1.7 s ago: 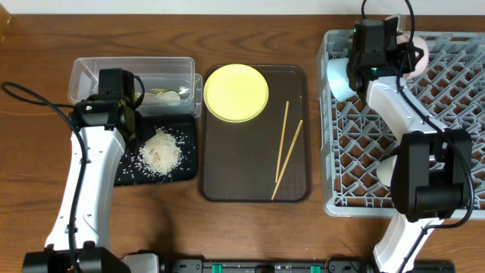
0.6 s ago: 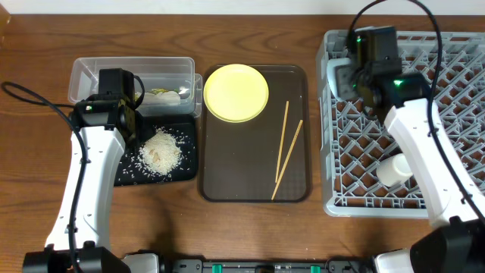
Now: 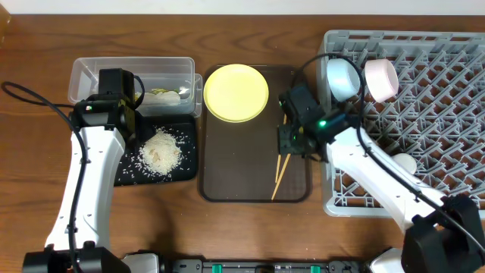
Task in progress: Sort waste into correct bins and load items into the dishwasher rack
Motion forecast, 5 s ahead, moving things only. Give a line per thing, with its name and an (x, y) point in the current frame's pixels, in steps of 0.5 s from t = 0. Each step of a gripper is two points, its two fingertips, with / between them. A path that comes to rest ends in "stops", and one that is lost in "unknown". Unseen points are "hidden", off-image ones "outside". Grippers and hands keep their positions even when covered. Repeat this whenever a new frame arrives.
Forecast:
wooden chopstick: (287, 160) (287, 160) (287, 160) (288, 158) (309, 152) (337, 144) (341, 150) (341, 159) stops
wooden chopstick: (282, 142) (282, 142) (282, 142) (282, 142) (282, 142) (282, 142) (282, 142) (282, 142) (282, 142) (284, 142) (298, 139)
robot's right gripper: (282, 142)/(301, 142) (286, 149)/(301, 151) (283, 157)/(297, 158) (289, 155)/(289, 155) (303, 133)/(303, 133) (338, 134)/(338, 134) (337, 136)/(345, 136) (319, 109)/(335, 108) (276, 128)/(293, 125) (280, 143)/(289, 143) (292, 134)/(292, 134)

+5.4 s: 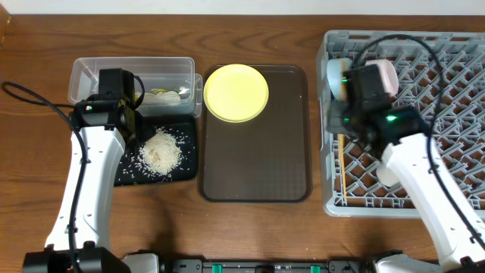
wooden chopstick: (342, 121) (341, 136) (341, 143) (342, 150) (342, 155) stops
yellow plate: (236, 93) (236, 93) (236, 93) (236, 93) (236, 95) (240, 108) (267, 104) (325, 101) (388, 113) (377, 116) (372, 118)
robot's left gripper: (116, 152)/(139, 135) (116, 152)/(139, 135) (116, 152)/(139, 135) (116, 152)/(139, 135) (116, 152)/(139, 135) (116, 152)/(139, 135) (116, 152)/(139, 135) (116, 152)/(139, 135) (116, 152)/(139, 135) (116, 152)/(139, 135) (122, 141)/(151, 125)
robot's right gripper: (345, 116)/(345, 116) (341, 136)/(342, 136) (336, 136)/(343, 136) (298, 74)/(314, 71) (261, 98)/(275, 94) (268, 106)/(272, 105) (295, 97)/(295, 97) (390, 86)/(390, 86) (432, 97)/(432, 97) (410, 98)/(414, 98) (366, 97)/(399, 99)

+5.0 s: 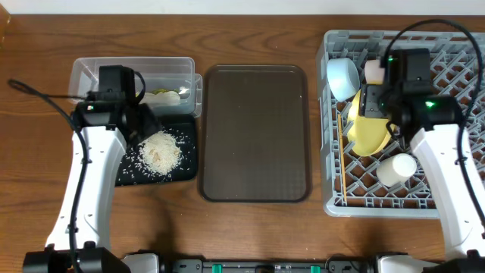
robot's left gripper: (122, 141)/(151, 125) (145, 150)/(180, 144) (128, 155)/(169, 149) (116, 166)/(159, 160) (116, 166)/(159, 160) (117, 166)/(160, 160) (117, 166)/(160, 160) (117, 166)/(160, 160) (117, 166)/(160, 160) (117, 166)/(160, 160) (122, 166)/(162, 159)
robot's right gripper: (366, 97)/(399, 99) (364, 119)/(404, 127) (371, 146)/(414, 152) (372, 174)/(417, 181) (373, 178)/(418, 185) (376, 168)/(422, 172) (365, 151)/(411, 150) (354, 156)/(396, 153) stops

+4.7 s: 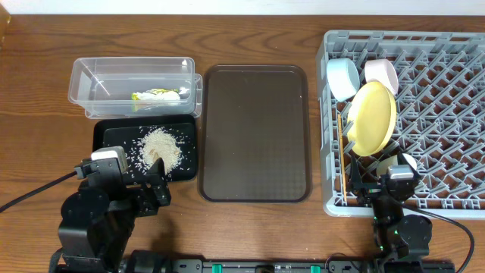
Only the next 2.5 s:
robot's left gripper: (117, 167)/(160, 161) (127, 162)/(165, 156) (133, 157)/(169, 152) stops

